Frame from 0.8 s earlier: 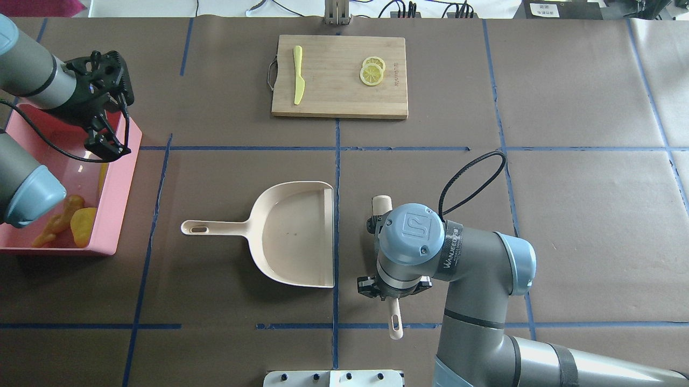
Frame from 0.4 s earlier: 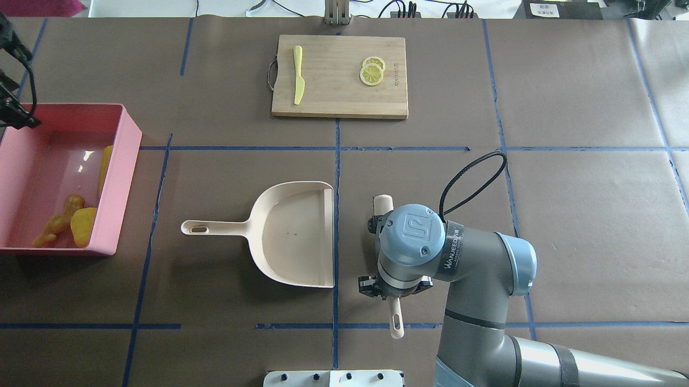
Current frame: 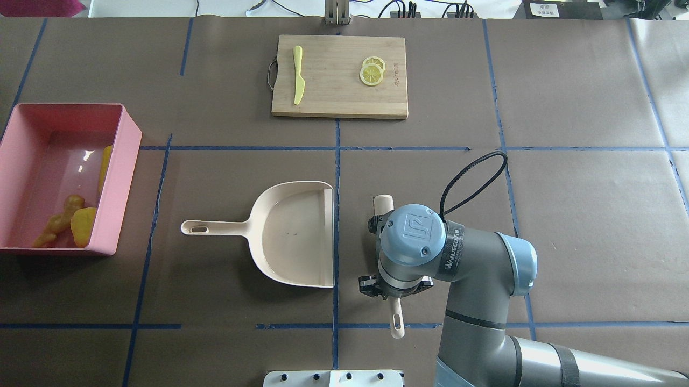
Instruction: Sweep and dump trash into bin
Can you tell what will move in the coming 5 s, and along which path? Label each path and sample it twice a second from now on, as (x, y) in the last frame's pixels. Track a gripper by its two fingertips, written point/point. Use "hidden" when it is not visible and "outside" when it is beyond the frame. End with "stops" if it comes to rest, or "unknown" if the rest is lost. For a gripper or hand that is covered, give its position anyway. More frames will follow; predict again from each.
beige hand brush with dark bristles: (388, 259) (388, 259) (389, 259) (389, 259) (393, 252) (403, 232) (451, 200) (545, 188) (635, 204) (676, 228) (679, 232)
robot's right gripper: (383, 296)/(395, 295) (384, 296)/(396, 295) (384, 295)/(396, 294) (384, 296)/(396, 295) (385, 295)/(396, 294) (394, 273)/(406, 273) (437, 241)/(449, 241) (537, 231)/(549, 229) (641, 248)/(653, 246) (681, 274)/outside (684, 278)/outside

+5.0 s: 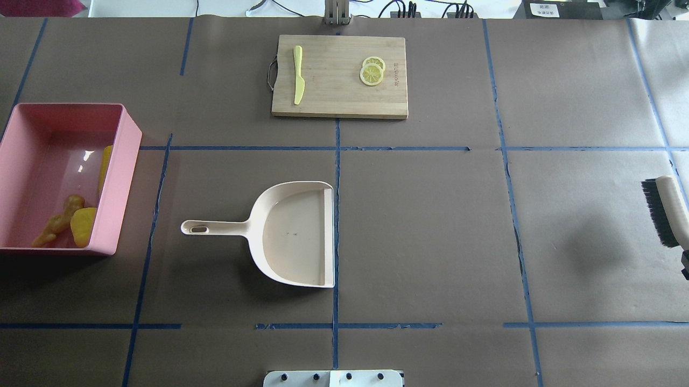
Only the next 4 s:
beige hand brush with dark bristles: (679, 232) (669, 234) (658, 235) stops
robot's right gripper: (684, 277)/outside (671, 272)/(688, 270) (664, 264)/outside (685, 219)/outside outside outside outside outside outside

